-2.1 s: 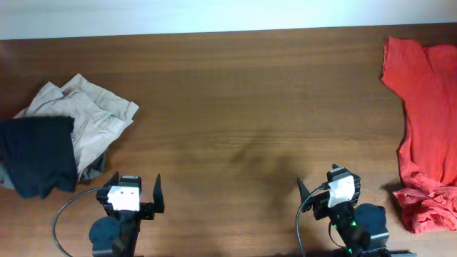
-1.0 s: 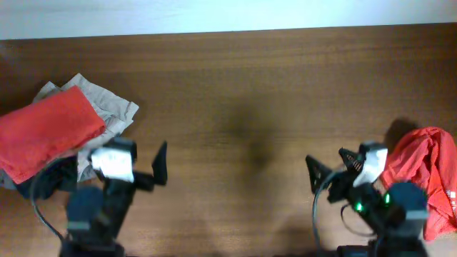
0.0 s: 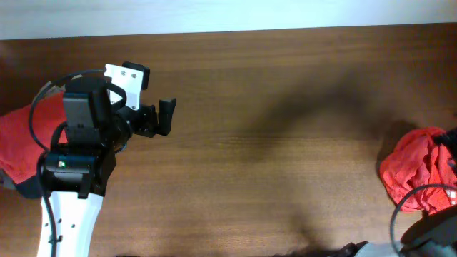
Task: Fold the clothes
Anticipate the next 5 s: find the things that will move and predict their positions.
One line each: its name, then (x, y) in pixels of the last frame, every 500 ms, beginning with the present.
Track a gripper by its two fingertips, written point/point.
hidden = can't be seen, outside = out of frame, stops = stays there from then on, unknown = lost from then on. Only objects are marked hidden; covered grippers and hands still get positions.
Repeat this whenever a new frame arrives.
red T-shirt with white print: (424, 177) (424, 177) (424, 177) (421, 171) (416, 125) (383, 70) (301, 107) (299, 148) (299, 148) (310, 142) (333, 127)
robot's left gripper: (131, 91)/(171, 100) (132, 93)/(172, 101) (132, 93)/(172, 101) (132, 93)/(172, 101) (132, 93)/(172, 101) (132, 92)/(172, 101) (132, 92)/(172, 101) (136, 92)/(175, 101) (141, 97)/(178, 105) stops
robot's right gripper: (433, 145)/(453, 179) (447, 159)/outside (445, 154)/outside (436, 168)/(437, 168) outside outside (388, 52)/(392, 55) (358, 88)/(384, 97) (326, 146)/(351, 155) (327, 167)/(329, 168) (369, 64)/(369, 64)

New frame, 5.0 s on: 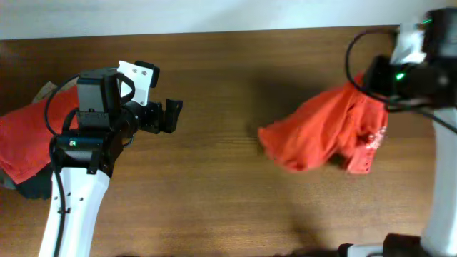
red T-shirt with white print: (331, 128) (355, 101) (373, 85) (351, 93) (313, 115) (291, 128) (291, 128) (291, 128) (291, 127) (281, 117) (287, 108)
robot's left gripper: (141, 94)/(178, 102) (147, 94)/(183, 104) (147, 92)/(183, 102) (147, 91)/(183, 102) (147, 91)/(183, 102) (146, 91)/(182, 101) (123, 90)/(164, 97) (97, 95)/(143, 98) stops
robot's right gripper: (365, 72)/(365, 72) (388, 34)/(388, 34) outside outside (380, 26)/(401, 41) (339, 53)/(372, 62) (237, 97)/(261, 89) (220, 124)/(240, 111) (239, 129)/(239, 129) (255, 68)/(255, 68) (366, 47)/(368, 47)

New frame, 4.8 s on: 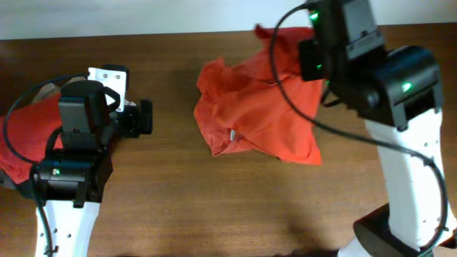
red T-shirt with white print: (264, 102) (322, 116) (316, 124) (316, 124) (316, 124) (316, 124) (316, 124) (291, 125) (264, 125) (244, 124) (249, 124)
robot's left gripper: (97, 97)/(143, 100) (97, 96)/(143, 99) (123, 95)/(164, 102) (205, 116)/(230, 125) (221, 145)/(243, 140) (229, 139)/(242, 133) (235, 138)/(241, 134) (223, 135)/(223, 135) (171, 86)/(171, 86) (162, 87)/(162, 87) (162, 87)/(162, 87)
robot's right gripper: (324, 43)/(325, 43) (418, 38)/outside (370, 53)/(412, 61) (331, 81)/(363, 83) (329, 81)/(361, 84) (329, 81)/(360, 84) (330, 82)/(360, 85) (329, 83)/(360, 86) (314, 109)/(340, 112) (272, 141)/(295, 141) (279, 147)/(291, 149)

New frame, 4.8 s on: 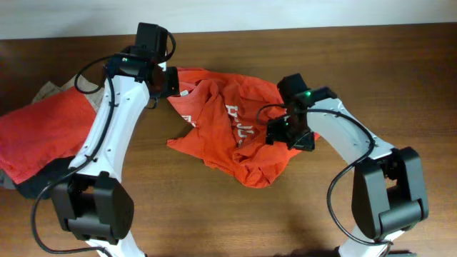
red T-shirt with white print: (244, 124) (255, 126) (266, 128) (276, 130) (276, 130) (276, 130) (276, 130) (276, 130) (275, 128) (275, 125) (271, 126)
robot's left gripper: (162, 87)/(162, 87) (162, 87)/(162, 87) (159, 88)/(162, 88) (157, 103)/(180, 102) (204, 149)/(224, 152) (212, 154)/(229, 156) (223, 160)/(223, 160) (203, 156)/(227, 157) (222, 161)/(222, 161) (204, 96)/(204, 96) (184, 87)/(184, 87)
robot's right gripper: (270, 143)/(296, 148) (311, 153)/(311, 153) (394, 134)/(411, 145) (357, 131)/(382, 144) (344, 128)/(368, 139) (343, 129)/(368, 140) (343, 129)/(368, 141) (343, 129)/(368, 141) (343, 129)/(368, 141) (341, 132)/(369, 145) (328, 159)/(354, 173)

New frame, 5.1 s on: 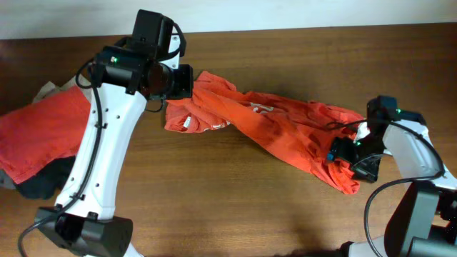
red T-shirt with white print: (270, 126) (271, 126) (269, 126) (267, 125) (267, 122) (268, 120) (266, 120) (265, 119) (263, 111) (259, 99) (256, 87)
robot's left gripper: (182, 87)/(182, 87) (177, 88)/(177, 88) (173, 88)/(173, 88) (173, 88)/(173, 88) (166, 88)/(166, 88) (166, 87)/(166, 87) (166, 86)/(166, 86) (166, 86)/(166, 86) (161, 72)/(161, 72) (113, 23)/(113, 23) (59, 10)/(59, 10)
robot's right gripper: (325, 163)/(351, 177) (337, 140)/(338, 141) (338, 148)/(351, 159) (331, 156)/(331, 157) (369, 108)/(377, 117) (346, 139)/(368, 158) (334, 158)/(353, 169) (339, 166)/(339, 166) (385, 95)/(385, 95) (448, 74)/(448, 74) outside

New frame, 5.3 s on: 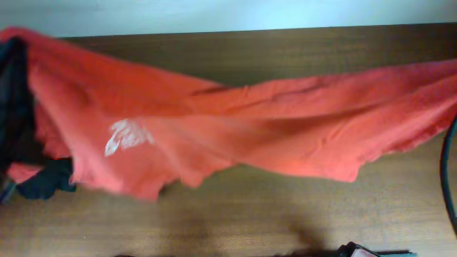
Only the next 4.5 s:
red T-shirt with white print: (218, 119) (225, 158) (280, 114) (259, 132) (254, 136) (254, 136) (254, 136) (254, 136) (254, 136) (253, 145)
robot's left gripper: (9, 41)/(9, 41) (43, 36)/(43, 36) (152, 4)/(152, 4) (143, 21)/(179, 21) (147, 69)/(161, 71) (144, 63)/(165, 66) (156, 120)/(176, 125) (173, 160)/(189, 163) (182, 178)/(182, 178) (184, 204)/(184, 204)
robot's right gripper: outside outside (442, 52)/(444, 54) (392, 46)/(414, 61) (350, 73)/(372, 82) (315, 74)/(347, 73) (331, 99)/(373, 110) (323, 146)/(326, 148) (320, 154)/(321, 155) (326, 150)/(327, 150)

